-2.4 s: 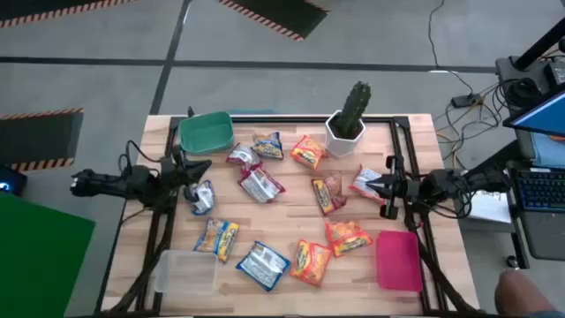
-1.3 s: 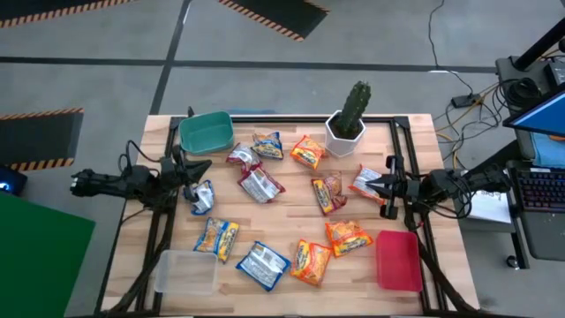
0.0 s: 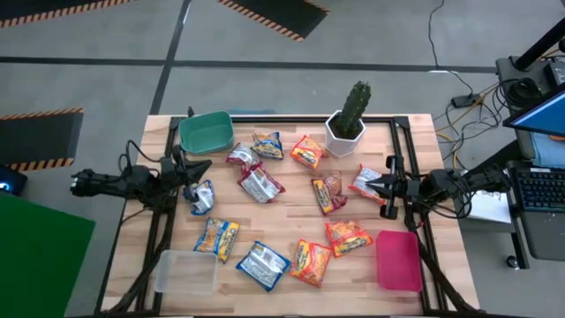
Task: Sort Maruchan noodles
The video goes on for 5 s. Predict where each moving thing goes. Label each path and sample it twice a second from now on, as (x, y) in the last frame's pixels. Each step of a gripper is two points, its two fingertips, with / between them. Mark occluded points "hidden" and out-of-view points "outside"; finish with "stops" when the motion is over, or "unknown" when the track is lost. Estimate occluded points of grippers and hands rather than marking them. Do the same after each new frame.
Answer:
robot's left gripper: (212, 162)/(212, 162) (216, 165)/(216, 165) (229, 177)/(229, 177) (230, 174)/(230, 174) (229, 165)/(229, 165) (261, 173)/(261, 173) (259, 190)/(259, 190) (253, 200)/(253, 201) (252, 184)/(254, 194) (251, 164)/(255, 172) (250, 180)/(251, 189)
robot's right gripper: (358, 188)/(358, 188) (358, 188)/(358, 188) (359, 187)/(359, 187) (362, 172)/(362, 172) (346, 168)/(346, 168) (341, 160)/(341, 160) (341, 159)/(341, 159) (341, 159)/(341, 159) (341, 159)/(341, 159) (343, 151)/(343, 150) (329, 174)/(329, 174)

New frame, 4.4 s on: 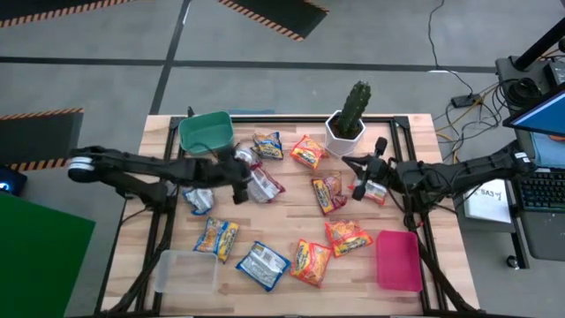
maroon noodle packet: (261, 184) (261, 184) (261, 184) (261, 184) (261, 184) (263, 184) (264, 184) (266, 186) (265, 183) (243, 163) (217, 139)
robot's left gripper: (250, 168)/(253, 176) (251, 172)/(253, 180) (245, 190)/(247, 197) (244, 179)/(248, 189) (244, 178)/(249, 187) (248, 175)/(256, 185) (251, 178)/(258, 186) (255, 182)/(256, 183) (260, 178)/(260, 179) (243, 151)/(244, 152) (197, 122)/(199, 122)
robot's right gripper: (342, 156)/(342, 156) (335, 163)/(335, 163) (316, 192)/(316, 192) (305, 195)/(305, 195) (307, 187)/(307, 187) (307, 187)/(307, 187) (307, 188)/(307, 187) (306, 192)/(306, 192) (307, 193)/(307, 193) (306, 193)/(307, 193) (305, 187)/(305, 187)

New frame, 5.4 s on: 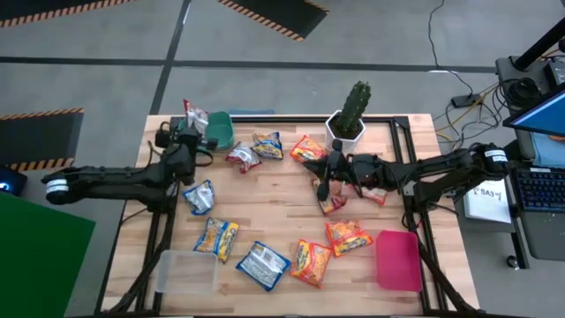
maroon noodle packet: (195, 119) (211, 125) (220, 125) (225, 127) stops
robot's left gripper: (190, 119)/(192, 119) (204, 124)/(206, 124) (213, 119)/(215, 120) (225, 124)/(226, 124) (231, 126)/(234, 127) (228, 125)/(237, 129) (247, 141)/(253, 149) (254, 162)/(255, 173) (242, 147)/(247, 157) stops
robot's right gripper: (302, 162)/(302, 162) (307, 157)/(307, 157) (307, 157)/(307, 157) (309, 160)/(309, 160) (309, 160)/(309, 160) (310, 161)/(310, 161) (309, 172)/(309, 172) (305, 193)/(305, 193) (293, 185)/(293, 185) (288, 177)/(288, 177) (311, 191)/(312, 191)

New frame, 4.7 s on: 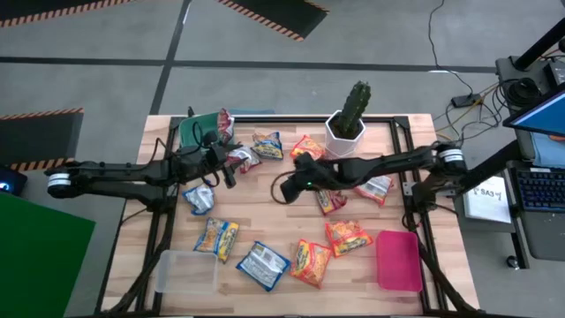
orange noodle packet: (308, 152) (308, 152) (308, 152) (308, 152) (308, 152) (308, 152) (308, 152) (308, 152) (309, 152) hidden (303, 180)
robot's left gripper: (243, 146)/(248, 156) (243, 146)/(248, 156) (243, 146)/(248, 156) (236, 138)/(242, 147) (230, 134)/(236, 143) (229, 133)/(235, 142) (228, 134)/(234, 143) (230, 135)/(236, 144) stops
robot's right gripper: (290, 179)/(290, 179) (315, 196)/(315, 196) (294, 186)/(301, 181) (282, 173)/(292, 165) (273, 173)/(282, 165) (259, 179)/(266, 169) (286, 173)/(291, 162) (302, 165)/(307, 155) (305, 161)/(308, 155) (300, 163)/(300, 163) (300, 179)/(300, 179)

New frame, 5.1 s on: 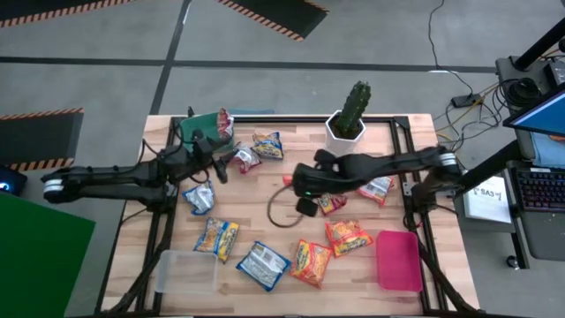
orange noodle packet: (303, 180) (330, 187) (346, 209) (388, 247) (404, 250) (400, 246) (397, 244) (395, 249) (396, 259) stops
robot's right gripper: (305, 183)/(305, 183) (335, 188)/(335, 187) (351, 209)/(351, 208) (391, 243)/(391, 243) (407, 252)/(407, 251) (396, 241)/(396, 240) (395, 240)/(395, 240) (393, 238)/(393, 238) (392, 240)/(395, 236) (377, 229)/(379, 226) (357, 207)/(357, 206)

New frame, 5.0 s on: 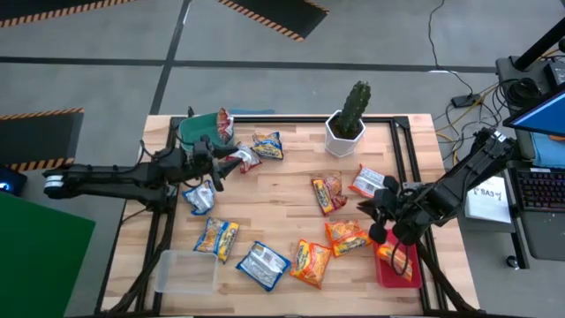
robot's left gripper: (239, 149)/(242, 158) (239, 150)/(243, 159) (241, 151)/(245, 160) (247, 152)/(250, 161) (249, 155)/(252, 164) (249, 158)/(252, 167) (251, 172)/(253, 181) (248, 186)/(250, 194) (223, 199)/(230, 205) (211, 197)/(220, 203) (203, 199)/(212, 204)
robot's right gripper: (357, 207)/(357, 206) (347, 205)/(348, 203) (341, 203)/(341, 202) (335, 189)/(336, 189) (331, 185)/(332, 185) (329, 185)/(334, 183) (329, 179)/(336, 176) (325, 173)/(333, 167) (324, 169)/(332, 161) (326, 161)/(335, 154) (328, 163)/(336, 156)

